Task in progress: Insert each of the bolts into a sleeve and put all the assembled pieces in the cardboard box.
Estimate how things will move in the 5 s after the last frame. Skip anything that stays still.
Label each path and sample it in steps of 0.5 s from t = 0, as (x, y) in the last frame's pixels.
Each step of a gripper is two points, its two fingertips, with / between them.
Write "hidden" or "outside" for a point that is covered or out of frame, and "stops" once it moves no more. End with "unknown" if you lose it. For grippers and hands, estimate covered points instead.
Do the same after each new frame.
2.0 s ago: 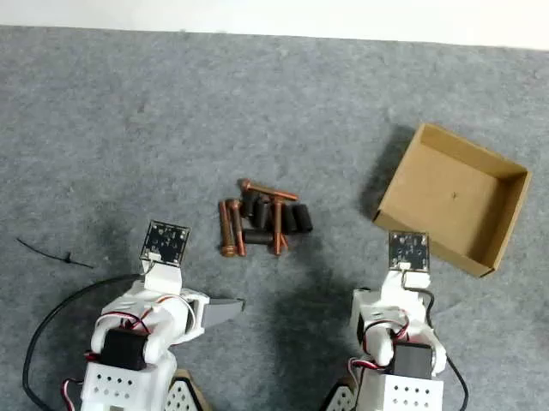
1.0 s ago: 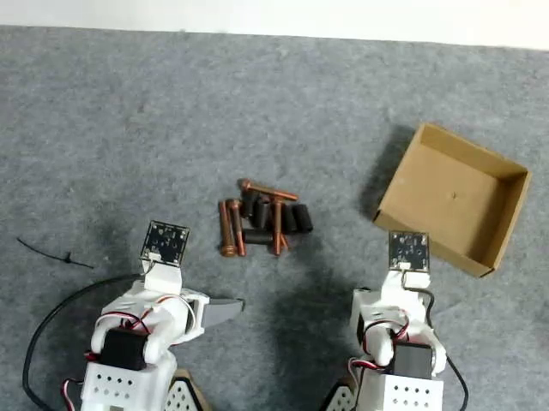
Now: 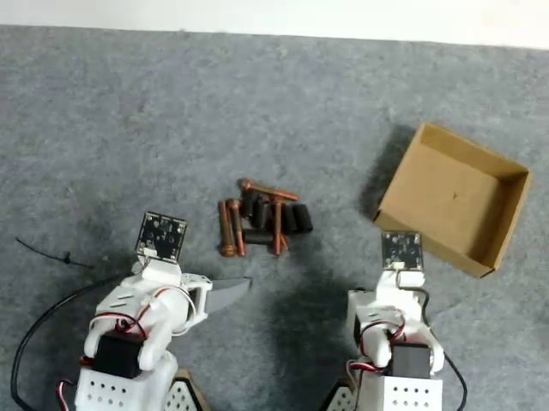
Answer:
left gripper: (161, 291)/(251, 282) (108, 233)/(192, 220) (105, 226)/(178, 216) (100, 217)/(160, 212) (115, 214)/(166, 210) (131, 216)/(180, 209) (135, 216)/(183, 208) (125, 216)/(172, 207) stops
right gripper: (360, 290)/(374, 292) (360, 290)/(374, 292) (360, 290)/(374, 292) (360, 290)/(374, 292) (360, 290)/(374, 292) (360, 290)/(374, 292) (344, 280)/(364, 279) (330, 258)/(359, 251) (303, 223)/(333, 216) (295, 220)/(324, 212) (294, 222)/(321, 214)

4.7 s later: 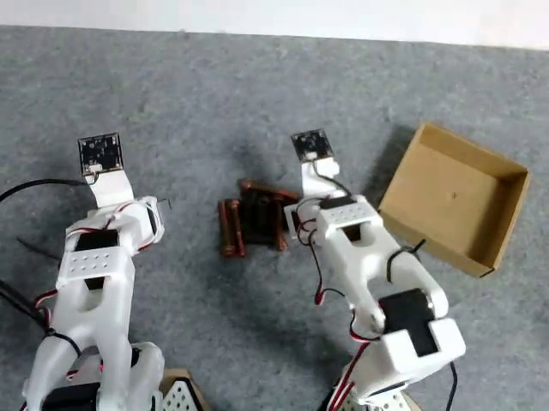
copper bolt: (226, 229) (226, 229) (226, 229) (226, 229) (226, 229) (226, 229) (226, 229) (220, 229) (208, 230) (197, 230) (179, 225)
left gripper: (123, 214)/(170, 203) (123, 214)/(170, 203) (123, 214)/(170, 203) (123, 214)/(170, 203) (156, 219)/(201, 213) (188, 224)/(232, 223) (206, 234)/(245, 241) (205, 231)/(235, 234) (198, 229)/(228, 232) (192, 229)/(217, 232) (172, 225)/(183, 229)
right gripper: (293, 223)/(323, 214) (295, 221)/(320, 213) (296, 219)/(318, 213) (298, 218)/(316, 212) (295, 215)/(314, 210) (293, 212)/(311, 207) stops

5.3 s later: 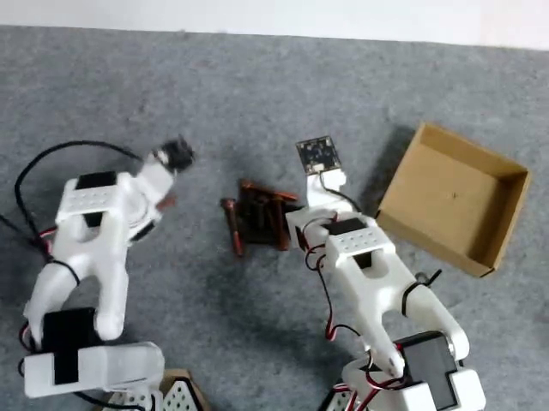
copper bolt: (151, 218) (150, 230) (152, 235) (152, 235) (152, 235) (152, 235) (149, 240) (146, 245) (143, 250) (140, 227) (160, 215)
left gripper: (142, 218)/(150, 226) (135, 225)/(145, 237) (133, 223)/(170, 230) (129, 251)/(163, 219) (132, 248)/(152, 225) (135, 245)/(141, 231) (132, 246)/(138, 234) (130, 247)/(136, 236) (127, 248)/(134, 239) (121, 220)/(128, 211) (143, 204)/(152, 195)
right gripper: (292, 210)/(311, 205) (292, 210)/(311, 205) (292, 210)/(311, 205) (292, 210)/(311, 205) (292, 210)/(311, 205) (292, 210)/(311, 205) (290, 215)/(309, 210) (289, 221)/(307, 215) (288, 226)/(305, 219) (252, 244)/(268, 235) (231, 259)/(246, 249)

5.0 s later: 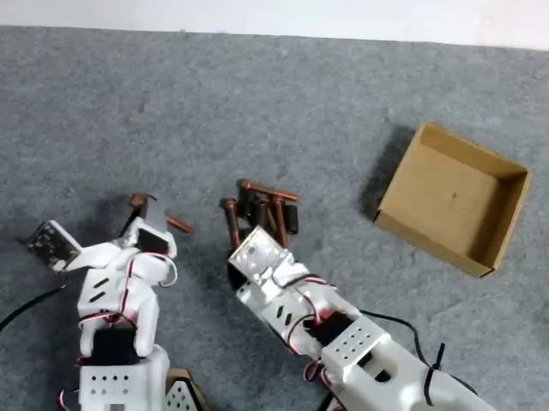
copper bolt: (160, 215) (169, 214) (189, 219) (190, 214) (205, 223) (217, 234) (213, 223) (210, 213) (213, 222) (224, 244) (230, 256)
black sleeve: hidden hidden (238, 249) (241, 253) (241, 253) (241, 253) (241, 253) (241, 254) (240, 256) (239, 260) (237, 265)
left gripper: (143, 204)/(152, 195) (153, 202)/(161, 193) (172, 204)/(182, 195) (173, 199)/(183, 191) (190, 206)/(200, 198) (203, 217)/(215, 209) (199, 204)/(211, 196) (196, 194)/(208, 186) (200, 205)/(212, 197) (208, 227)/(222, 219) (217, 238)/(232, 233)
right gripper: (231, 259)/(246, 249) (229, 259)/(244, 249) (225, 245)/(241, 234) (227, 249)/(244, 238) (227, 250)/(244, 238) (227, 250)/(244, 238) (227, 250)/(244, 238) (226, 251)/(243, 239) (226, 252)/(243, 240) (227, 256)/(243, 243) (228, 259)/(245, 246)

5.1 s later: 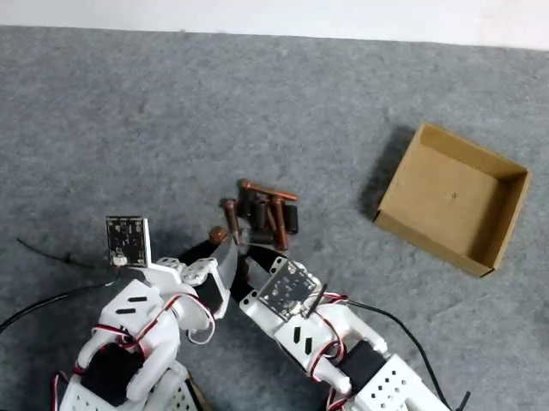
copper bolt: (232, 259) (287, 239) (342, 220) (405, 193) (453, 179) (457, 197) (455, 205) stops
black sleeve: (237, 265) (290, 242) (343, 219) (405, 189) (451, 166) hidden hidden (457, 200) stops
left gripper: (219, 241)/(234, 235) (191, 228)/(219, 210) (164, 216)/(204, 185) (148, 210)/(196, 171) (148, 212)/(197, 173) (148, 213)/(198, 174) (148, 214)/(201, 176) (148, 214)/(201, 176) (149, 214)/(202, 177) stops
right gripper: (228, 259)/(245, 247) (280, 235)/(299, 227) (332, 211)/(352, 207) (395, 181)/(415, 182) (445, 167)/(465, 172) (449, 182)/(472, 190) (419, 197)/(449, 203) (351, 228)/(383, 226) (349, 228)/(382, 226) stops

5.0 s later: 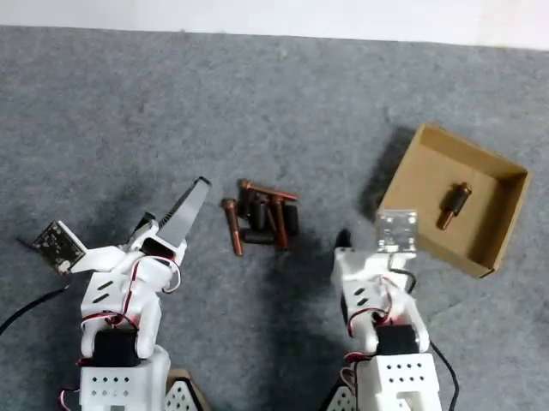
left gripper: (149, 214)/(205, 179) (149, 214)/(205, 179) (149, 214)/(205, 179) (149, 214)/(205, 179) (149, 214)/(205, 179) (149, 214)/(205, 179) (149, 214)/(205, 179) (161, 215)/(213, 186) (190, 218)/(232, 202) (197, 218)/(239, 205) (202, 219)/(244, 209)
right gripper: (345, 229)/(382, 227) (293, 216)/(327, 207) (281, 209)/(311, 202) (281, 216)/(310, 211) (281, 219)/(308, 214) (283, 220)/(305, 216) (288, 218)/(304, 215) (295, 212)/(312, 209) (307, 208)/(324, 206) stops

